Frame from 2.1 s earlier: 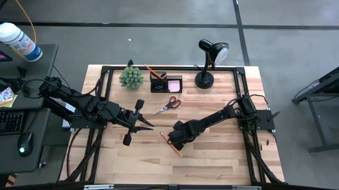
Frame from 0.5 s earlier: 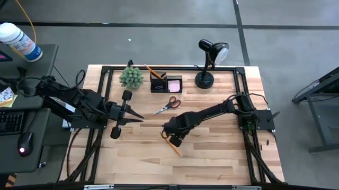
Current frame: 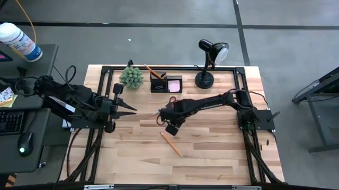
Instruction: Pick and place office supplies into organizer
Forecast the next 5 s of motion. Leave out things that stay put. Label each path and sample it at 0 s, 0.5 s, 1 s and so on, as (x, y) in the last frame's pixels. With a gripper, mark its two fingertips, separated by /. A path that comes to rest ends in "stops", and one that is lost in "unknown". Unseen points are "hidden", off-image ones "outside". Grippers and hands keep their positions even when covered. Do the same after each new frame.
robot's left gripper: (137, 111)/(137, 113) (136, 114)/(136, 116) (136, 115)/(135, 117) (135, 115)/(134, 117) (133, 114)/(132, 116) (129, 109)/(128, 111) (128, 105)/(128, 107) stops
robot's right gripper: (176, 123)/(178, 121) (174, 110)/(175, 108) (174, 103)/(175, 101) (172, 98)/(174, 96) (168, 91)/(170, 89) (166, 88)/(167, 86) (155, 87)/(156, 84) (154, 87)/(154, 84) (154, 87)/(154, 85) (155, 88)/(155, 84) (154, 94)/(154, 90)

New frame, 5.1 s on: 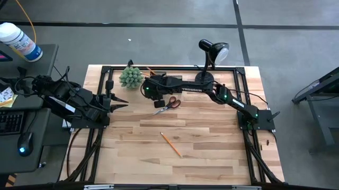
robot's left gripper: (129, 103)/(128, 105) (128, 105)/(128, 107) (134, 114)/(134, 116) (135, 131)/(135, 133) (129, 134)/(129, 136) (125, 125)/(124, 127) (124, 122)/(123, 124) (123, 119)/(123, 121) stops
robot's right gripper: (154, 94)/(153, 90) (164, 103)/(163, 99) (161, 123)/(163, 119) (160, 127)/(162, 123) (159, 132)/(161, 130) (158, 132)/(161, 129) (159, 132)/(162, 129) (160, 134)/(162, 131) stops

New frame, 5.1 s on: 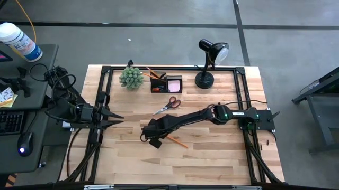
orange pencil: (174, 140) (174, 140) (174, 140) (174, 140) (174, 140) (175, 140) (177, 137) (177, 132) (175, 120) (167, 101) (158, 83)
robot's right gripper: (161, 132)/(161, 132) (158, 131)/(158, 131) (158, 132)/(159, 129) (159, 133)/(160, 130) (159, 135)/(161, 132) (160, 133)/(160, 133) (162, 130)/(162, 130) (162, 125)/(162, 125) (162, 114)/(162, 114) (158, 93)/(158, 93) (148, 74)/(148, 74)

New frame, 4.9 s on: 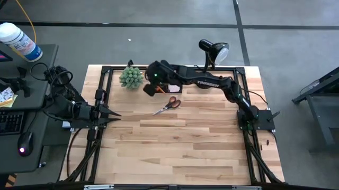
orange pencil: (158, 85) (157, 71) (158, 69) (158, 72) (157, 74) stops
robot's left gripper: (121, 117)/(121, 119) (122, 117)/(121, 119) (123, 113)/(122, 116) (123, 109)/(123, 111) (123, 107)/(123, 109) (123, 106)/(123, 108) (124, 106)/(124, 108) (125, 106)/(125, 108) (133, 99)/(133, 101) (133, 100)/(134, 101) (147, 99)/(147, 101)
robot's right gripper: (149, 78)/(149, 78) (145, 60)/(145, 60) (149, 53)/(149, 53) (150, 61)/(150, 61) (152, 65)/(152, 65) (151, 70)/(153, 68) (152, 77)/(153, 74) (166, 98)/(165, 94) (171, 98)/(169, 94) (181, 110)/(180, 108) (192, 120)/(192, 120)

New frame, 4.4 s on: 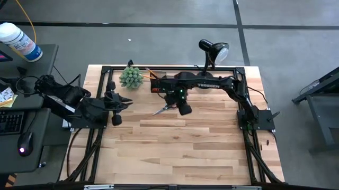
robot's left gripper: (133, 100)/(133, 102) (142, 99)/(143, 101) (161, 97)/(162, 98) (170, 95)/(173, 100) (173, 92)/(176, 98) (172, 98)/(174, 103) (173, 97)/(176, 103) (171, 102)/(176, 110) (170, 103)/(174, 111) (173, 96)/(178, 104) (173, 98)/(177, 106)
robot's right gripper: (179, 106)/(178, 104) (190, 118)/(189, 118) (195, 124)/(195, 124) (192, 130)/(192, 130) (193, 135)/(193, 134) (191, 135)/(191, 135) (190, 135)/(190, 135) (189, 135)/(189, 134) stops

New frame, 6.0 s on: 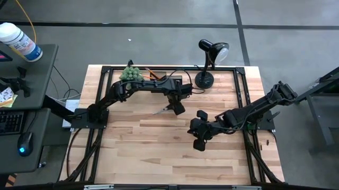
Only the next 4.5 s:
red-handled scissors: (169, 107) (170, 107) (172, 107) (172, 105) (171, 95) (170, 86) (168, 76) (166, 72) (164, 73) (162, 75)
robot's left gripper: (174, 103)/(176, 107) (174, 104)/(175, 107) (174, 105)/(175, 108) (176, 105)/(176, 108) (179, 95)/(180, 98) (182, 82)/(183, 85) (182, 67)/(183, 70) (182, 62)/(183, 64) (181, 62)/(182, 65) (179, 59)/(180, 62)
robot's right gripper: (188, 133)/(188, 133) (188, 133)/(188, 132) (188, 132)/(188, 132) (190, 135)/(190, 135) (197, 142)/(197, 142) (198, 142)/(198, 141) (197, 139)/(197, 139) (196, 137)/(196, 137) (195, 135)/(195, 135) (195, 134)/(195, 134)

